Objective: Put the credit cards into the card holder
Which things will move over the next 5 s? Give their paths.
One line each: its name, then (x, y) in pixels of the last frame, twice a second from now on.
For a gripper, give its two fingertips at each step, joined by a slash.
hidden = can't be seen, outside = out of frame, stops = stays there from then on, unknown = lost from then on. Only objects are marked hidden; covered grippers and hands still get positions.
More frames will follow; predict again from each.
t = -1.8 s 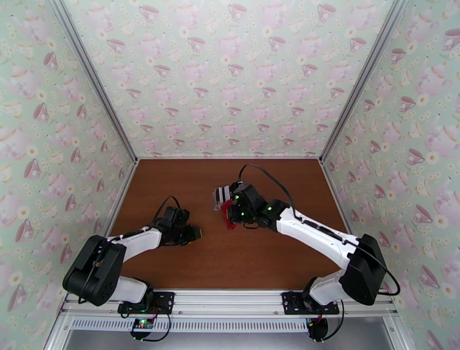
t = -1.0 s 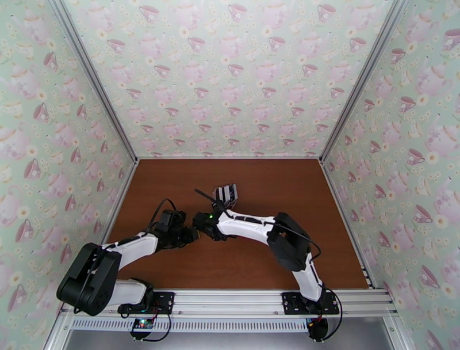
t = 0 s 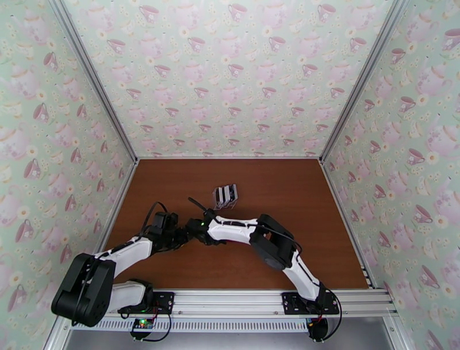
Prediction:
left gripper: (188, 235)/(178, 246) (192, 234)/(181, 244) (203, 233)/(193, 242) (212, 231)/(204, 239) (217, 227)/(211, 233) (218, 225)/(211, 232) (221, 231)/(214, 237) stops
right gripper: (208, 242)/(218, 241) (205, 244)/(217, 242) (210, 233)/(221, 235) (224, 228)/(231, 232) (230, 228)/(235, 233) stops

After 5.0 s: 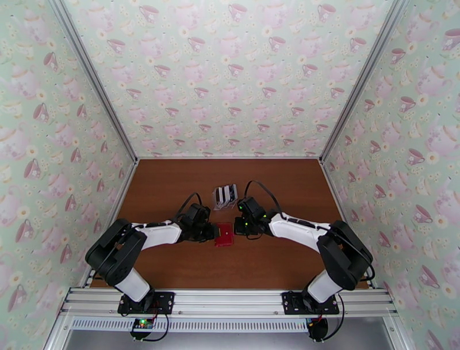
right gripper: (234, 228)/(236, 232) (231, 228)/(234, 232) (226, 230)/(231, 235) (226, 230)/(230, 235) stops

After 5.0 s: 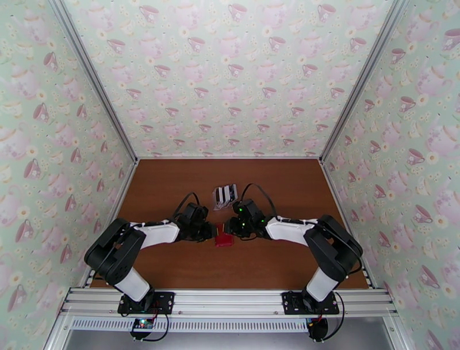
left gripper: (218, 231)/(213, 237) (216, 230)/(210, 236) (214, 230)/(206, 236) (210, 228)/(199, 236) (195, 216)/(185, 225) (185, 204)/(176, 212) (175, 197)/(170, 206) (170, 197)/(168, 203) (171, 197)/(168, 199) stops
right gripper: (224, 228)/(232, 233) (221, 227)/(231, 233) (221, 225)/(231, 232) (227, 225)/(236, 231) (244, 213)/(253, 221) (262, 204)/(270, 212) (278, 200)/(284, 208) (285, 200)/(290, 206) (285, 197)/(289, 199) stops

